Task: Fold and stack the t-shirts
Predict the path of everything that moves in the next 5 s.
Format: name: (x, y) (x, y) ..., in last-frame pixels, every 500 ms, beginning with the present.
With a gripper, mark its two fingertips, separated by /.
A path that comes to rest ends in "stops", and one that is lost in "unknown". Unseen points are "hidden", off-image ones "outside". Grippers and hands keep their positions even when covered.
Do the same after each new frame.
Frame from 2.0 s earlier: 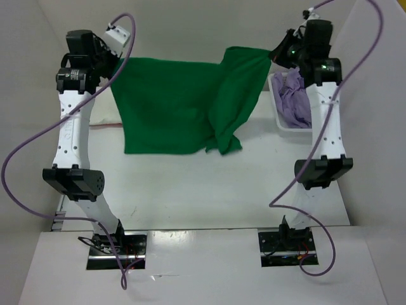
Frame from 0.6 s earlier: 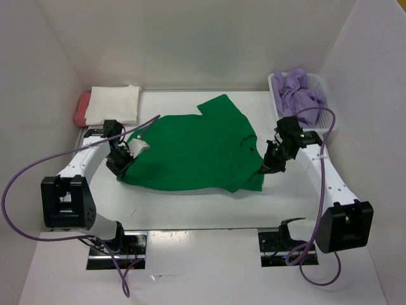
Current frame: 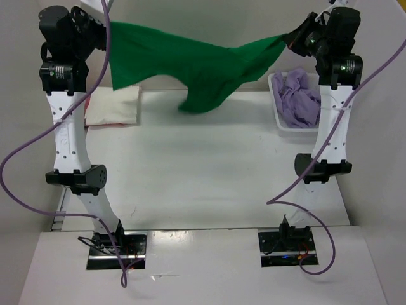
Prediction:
green t-shirt: (190, 65) (196, 103) (197, 134) (196, 152) (194, 152) (193, 150) (193, 148) (193, 148) (192, 148) (190, 156) (187, 172)
robot's left gripper: (109, 24)/(109, 24) (133, 106)/(133, 106) (130, 164)/(130, 164) (124, 182)/(124, 182) (126, 176)/(126, 176) (128, 162)/(128, 162) (125, 159)/(129, 161) (114, 163)/(125, 167) (125, 173)/(129, 175) (126, 180)/(126, 180) (110, 194)/(115, 198)
robot's right gripper: (284, 37)/(284, 37) (272, 104)/(272, 104) (265, 168)/(265, 168) (264, 176)/(264, 176) (259, 156)/(259, 156) (253, 147)/(253, 147) (244, 137)/(255, 141) (253, 163)/(266, 171) (253, 172)/(258, 177) (260, 177)/(260, 177) (254, 188)/(263, 193)

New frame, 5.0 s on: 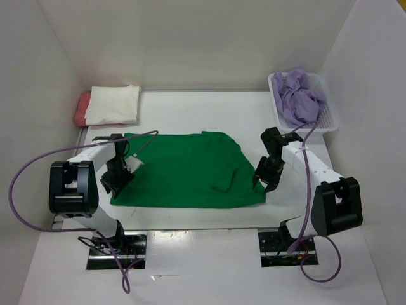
green t-shirt: (187, 172) (186, 172) (186, 172) (186, 172) (186, 174) (185, 178) (186, 181) (187, 184) (187, 184) (187, 168) (193, 169)
robot's left gripper: (110, 194)/(115, 198) (99, 154)/(108, 159) (113, 136)/(125, 139) (122, 135)/(133, 136) (132, 136)/(132, 136) (126, 143)/(126, 143) (122, 168)/(122, 168) (121, 167)/(121, 167) (121, 167)/(121, 167) (118, 142)/(118, 142) (123, 146)/(123, 146)
robot's right gripper: (254, 188)/(263, 193) (242, 144)/(248, 147) (217, 126)/(226, 128) (213, 132)/(222, 133) (218, 139)/(218, 139) (216, 154)/(216, 154) (207, 182)/(213, 181) (212, 154)/(222, 154) (218, 175)/(222, 174) (230, 133)/(230, 133) (237, 142)/(237, 142)

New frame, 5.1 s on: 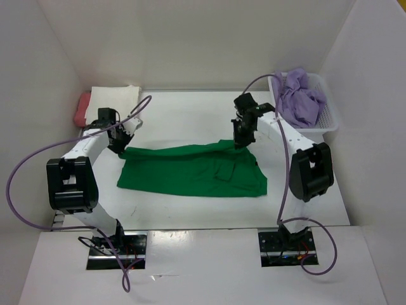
robot's left gripper: (123, 151)/(123, 151) (123, 140)/(123, 140) (136, 120)/(136, 120) (137, 135)/(137, 135) (132, 155)/(132, 155) (125, 159)/(128, 163) (114, 143)/(123, 151) (125, 141)/(136, 149) (133, 144)/(133, 144) (124, 147)/(128, 149) (117, 141)/(126, 147)
robot's right gripper: (237, 148)/(237, 148) (238, 155)/(238, 155) (245, 129)/(245, 129) (244, 148)/(244, 148) (235, 174)/(235, 174) (235, 181)/(240, 181) (247, 162)/(254, 165) (240, 150)/(246, 153) (253, 144)/(253, 144) (252, 141)/(256, 143) (240, 144)/(246, 146)

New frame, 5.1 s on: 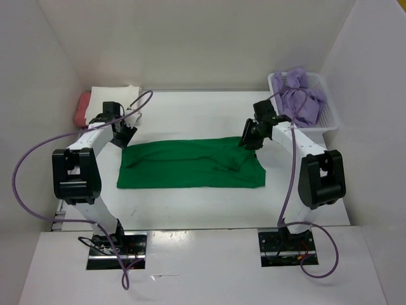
robot's left gripper: (117, 141)/(126, 146) (125, 164)/(132, 172) (124, 161)/(130, 167) (125, 156)/(132, 163) (124, 158)/(124, 158) (119, 152)/(123, 156) (116, 139)/(125, 150) (119, 141)/(129, 152) (119, 145)/(129, 156) stops
robot's right gripper: (239, 145)/(245, 148) (231, 156)/(237, 158) (235, 160)/(235, 160) (236, 162)/(236, 162) (238, 162)/(238, 162) (245, 175)/(245, 175) (240, 176)/(247, 179) (220, 154)/(230, 157) (219, 164)/(219, 164) (212, 173)/(212, 173) (208, 175)/(212, 175)

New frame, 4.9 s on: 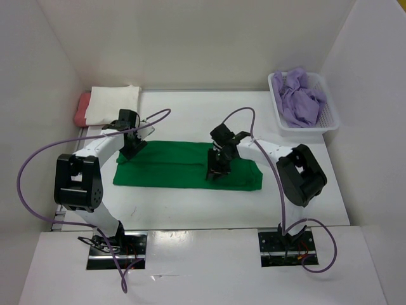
robot's left gripper: (118, 145)/(128, 156) (109, 142)/(122, 150) (109, 142)/(123, 149) (124, 146)/(124, 146) (120, 151)/(120, 151) (119, 152)/(119, 152) (119, 152)/(119, 152) (119, 153)/(119, 153) stops
robot's right gripper: (207, 178)/(212, 179) (252, 143)/(252, 143) (251, 157)/(253, 158) (251, 158)/(251, 158) (258, 165)/(258, 165) (254, 139)/(255, 140) (242, 148)/(245, 149) (250, 145)/(250, 145) (254, 147)/(256, 148) (257, 148)/(259, 149) (249, 148)/(254, 151)

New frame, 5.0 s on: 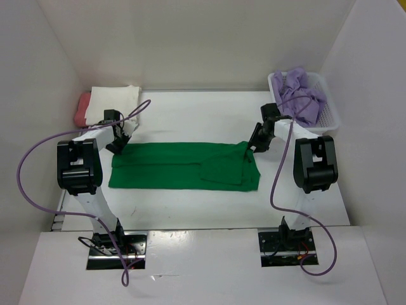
robot's right gripper: (249, 148)/(254, 151) (244, 148)/(251, 151) (252, 145)/(252, 145) (254, 144)/(258, 146) (250, 136)/(257, 140) (242, 152)/(245, 154) (244, 154)/(244, 154) (244, 153)/(250, 157) (236, 174)/(242, 177) (234, 181)/(242, 185) (235, 178)/(241, 180)

